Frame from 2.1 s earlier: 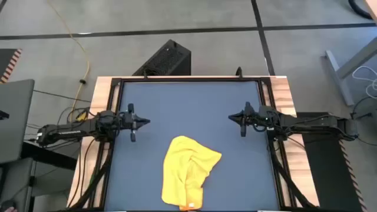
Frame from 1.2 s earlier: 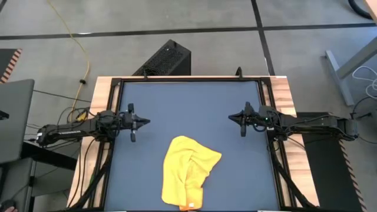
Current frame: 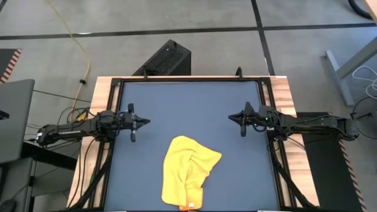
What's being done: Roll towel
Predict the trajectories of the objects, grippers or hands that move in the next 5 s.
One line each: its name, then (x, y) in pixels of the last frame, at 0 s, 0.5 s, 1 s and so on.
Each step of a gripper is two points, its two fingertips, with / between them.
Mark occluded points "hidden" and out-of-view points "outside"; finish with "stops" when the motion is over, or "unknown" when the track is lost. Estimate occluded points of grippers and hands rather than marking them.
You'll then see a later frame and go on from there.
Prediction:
yellow towel: (187, 171) (187, 171) (187, 171) (187, 171) (187, 171) (187, 171) (187, 171) (187, 171) (187, 171) (187, 171) (187, 164)
robot's left gripper: (150, 121)/(150, 121) (150, 121)/(150, 121) (150, 121)/(150, 121) (150, 122)/(150, 122) (147, 115)/(147, 115) (155, 131)/(155, 131) (154, 155)/(154, 155) (158, 159)/(158, 159) stops
robot's right gripper: (228, 118)/(228, 116) (228, 118)/(228, 116) (228, 118)/(228, 116) (228, 118)/(228, 116) (227, 113)/(227, 112) (219, 127)/(218, 126) (201, 171)/(201, 169) (199, 191)/(198, 189) (201, 198)/(197, 192) (201, 191)/(199, 188) (199, 154)/(199, 154)

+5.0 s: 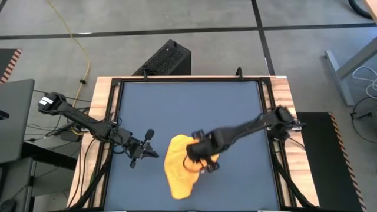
yellow towel: (187, 164) (194, 146) (195, 145) (196, 145) (197, 144) (197, 144) (195, 141) stops
robot's left gripper: (159, 157)/(159, 157) (161, 152)/(161, 152) (178, 154)/(177, 157) (190, 163)/(187, 167) (193, 165)/(191, 168) (184, 160)/(184, 160) (168, 139)/(168, 139) (166, 135)/(166, 135) stops
robot's right gripper: (199, 154)/(199, 154) (207, 123)/(207, 123) (213, 129)/(214, 127) (213, 130)/(214, 129) (219, 132)/(220, 131) (221, 135)/(221, 133) (201, 152)/(201, 149) (201, 153)/(201, 150) (201, 155)/(201, 153) (195, 153)/(195, 151) (186, 148)/(187, 146)

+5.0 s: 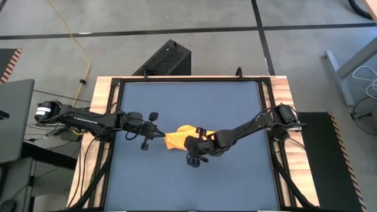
yellow towel: (194, 140) (194, 140) (194, 140) (194, 140) (193, 140) (193, 141) (192, 142) (191, 143) (192, 142) (190, 128) (180, 106)
robot's left gripper: (166, 136)/(166, 136) (166, 136)/(166, 136) (166, 136)/(166, 136) (166, 136)/(166, 136) (166, 136)/(166, 136) (166, 136)/(166, 136) (166, 136)/(166, 136) (166, 136)/(166, 136) (166, 136)/(166, 136) (166, 110)/(166, 110) (155, 101)/(155, 101)
robot's right gripper: (186, 148)/(187, 146) (186, 148)/(187, 146) (184, 146)/(187, 140) (194, 158)/(197, 147) (201, 153)/(203, 142) (199, 147)/(199, 146) (195, 152)/(196, 147) (195, 154)/(197, 146) (197, 151)/(197, 151) (198, 109)/(198, 109) (198, 102)/(198, 101)

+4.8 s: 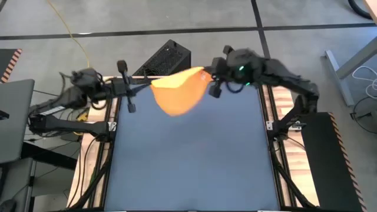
yellow towel: (180, 90) (181, 129) (182, 133) (184, 137) (185, 139) (186, 140) (186, 141) (187, 140) (193, 130) stops
robot's left gripper: (153, 83)/(153, 83) (162, 141)/(162, 141) (160, 141)/(160, 141) (156, 130)/(156, 131) (153, 128)/(154, 134) (155, 135)/(155, 141) (164, 141)/(163, 146) (164, 141)/(163, 147) (164, 141)/(163, 147) (172, 162)/(170, 167) (180, 163)/(177, 168)
robot's right gripper: (200, 75)/(200, 75) (203, 154)/(203, 154) (188, 174)/(188, 172) (186, 163)/(186, 161) (195, 151)/(195, 149) (183, 139)/(183, 137) (175, 121)/(175, 120) (180, 111)/(180, 111) (201, 102)/(202, 101) (205, 113)/(205, 112) (210, 130)/(210, 129)

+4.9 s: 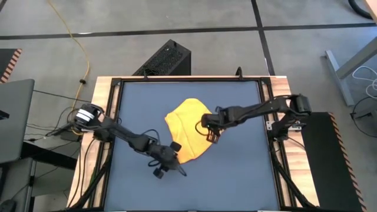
yellow towel: (193, 130) (193, 130) (193, 129) (193, 129) (193, 128) (193, 128) (190, 128) (188, 133) (184, 124) (180, 112) (176, 100)
robot's left gripper: (180, 164)/(177, 169) (179, 160)/(176, 165) (176, 161)/(176, 161) (176, 158)/(176, 158) (176, 158)/(176, 158) (176, 159)/(176, 159) (175, 157)/(175, 157) (163, 149)/(163, 149) (149, 131)/(149, 131) (145, 110)/(145, 110) (147, 114)/(147, 114)
robot's right gripper: (209, 127)/(210, 127) (211, 132)/(211, 132) (221, 127)/(222, 126) (223, 129)/(223, 123) (225, 133)/(224, 127) (223, 132)/(222, 126) (221, 129)/(221, 129) (217, 127)/(217, 127) (209, 123)/(209, 123) (210, 94)/(210, 94) (209, 110)/(209, 110)

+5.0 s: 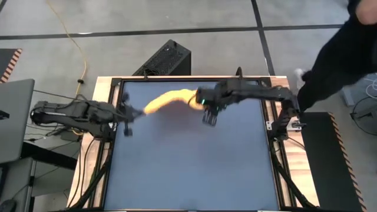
yellow towel: (176, 100) (176, 114) (177, 128) (178, 135) (179, 133) (179, 132) stops
robot's left gripper: (147, 114)/(147, 114) (146, 162)/(146, 162) (148, 146)/(148, 146) (150, 127)/(150, 127) (150, 116)/(150, 116) (151, 112)/(151, 112) (153, 112)/(153, 112) (151, 108)/(152, 110) (154, 121)/(155, 126) (154, 127)/(154, 132) (150, 122)/(150, 122)
robot's right gripper: (209, 110)/(209, 110) (207, 168)/(207, 168) (203, 158)/(203, 158) (206, 136)/(206, 136) (207, 130)/(207, 130) (207, 126)/(207, 126) (210, 126)/(210, 126) (212, 128)/(213, 125) (216, 129)/(219, 124) (208, 143)/(209, 140) (208, 133)/(208, 132)

